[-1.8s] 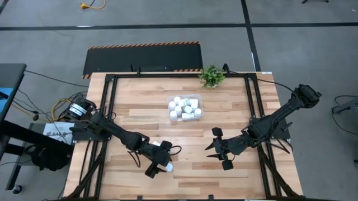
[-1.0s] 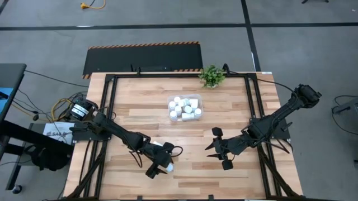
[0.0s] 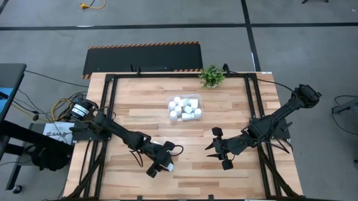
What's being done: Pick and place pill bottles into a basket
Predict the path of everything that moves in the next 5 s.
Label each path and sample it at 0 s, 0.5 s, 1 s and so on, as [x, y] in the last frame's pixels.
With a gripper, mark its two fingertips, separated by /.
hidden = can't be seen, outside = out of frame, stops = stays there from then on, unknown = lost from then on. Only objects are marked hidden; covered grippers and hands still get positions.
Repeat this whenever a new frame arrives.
white pill bottle with blue label: [168, 166] [177, 150] [184, 120] [188, 98] [189, 95] [189, 96] stops
robot's left gripper: [173, 165]/[169, 171] [180, 152]/[178, 158] [191, 118]/[191, 124] [192, 92]/[192, 98] [196, 94]/[195, 100] [195, 94]/[195, 99] [195, 95]/[194, 101] [193, 96]/[192, 102] [192, 93]/[190, 102] [176, 100]/[172, 109] [159, 117]/[156, 126]
robot's right gripper: [207, 156]/[205, 150] [205, 154]/[203, 148] [206, 147]/[204, 141] [202, 124]/[202, 118] [200, 111]/[201, 106] [200, 112]/[201, 106] [200, 112]/[201, 106] [200, 112]/[201, 106] [200, 112]/[201, 106] [200, 115]/[201, 110] [201, 121]/[201, 116]

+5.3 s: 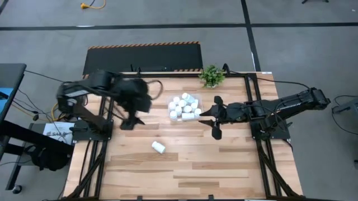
robot's left gripper: [149, 113]/[145, 124] [124, 108]/[118, 120] [128, 119]/[123, 130] [137, 119]/[133, 129] [146, 129]/[140, 137] [151, 138]/[145, 146] [153, 137]/[149, 146] [153, 139]/[149, 148] [156, 138]/[151, 148] [157, 140]/[152, 150] [158, 141]/[153, 151]
robot's right gripper: [199, 121]/[200, 116] [199, 115]/[200, 111] [197, 116]/[199, 112] [187, 124]/[189, 120] [186, 134]/[186, 129] [187, 135]/[187, 129] [188, 135]/[188, 130] stops

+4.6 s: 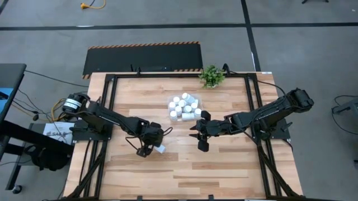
white pill bottle: [158, 147] [158, 147] [159, 146] [159, 146] [165, 134] [171, 122] [179, 108] [184, 107] [185, 110] [184, 113] [183, 114]
robot's left gripper: [157, 140]/[152, 150] [158, 142]/[154, 151] [158, 142]/[154, 151] [157, 144]/[154, 149] [157, 141]/[155, 146] [168, 126]/[166, 131] [181, 102]/[181, 108] [188, 107]/[189, 112] [186, 108]/[186, 114] [183, 111]/[183, 116] [181, 111]/[181, 116]
robot's right gripper: [189, 135]/[190, 130] [190, 135]/[191, 130] [190, 135]/[191, 130] [190, 135]/[191, 130] [191, 134]/[191, 129] [196, 127]/[196, 122] [206, 118]/[206, 112] [207, 115]/[207, 109] stops

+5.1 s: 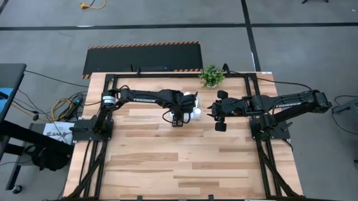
robot's left gripper: [181, 111]/[181, 116] [180, 111]/[180, 117] [180, 112]/[180, 119] [180, 112]/[180, 119] [181, 111]/[181, 117] [177, 107]/[177, 114] [169, 94]/[170, 103] [152, 102]/[152, 110] [150, 108]/[149, 115] [148, 115]/[147, 122] [146, 114]/[145, 121]
robot's right gripper: [207, 114]/[207, 109] [207, 114]/[207, 109] [207, 114]/[207, 109] [207, 114]/[207, 109] [207, 114]/[207, 109] [206, 113]/[207, 108] [215, 105]/[215, 99] [241, 103]/[241, 97] [247, 109]/[246, 104] [251, 116]/[248, 111] [239, 120]/[237, 115]

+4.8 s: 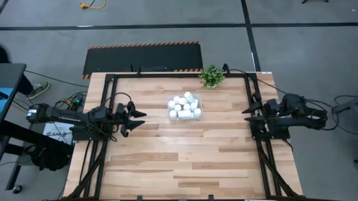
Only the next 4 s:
robot's left gripper: [147, 115]/[145, 122] [142, 112]/[140, 119] [140, 110]/[140, 116] stops
robot's right gripper: [244, 118]/[242, 113] [237, 125]/[234, 120] [230, 128]/[227, 124] [228, 130]/[225, 126] stops

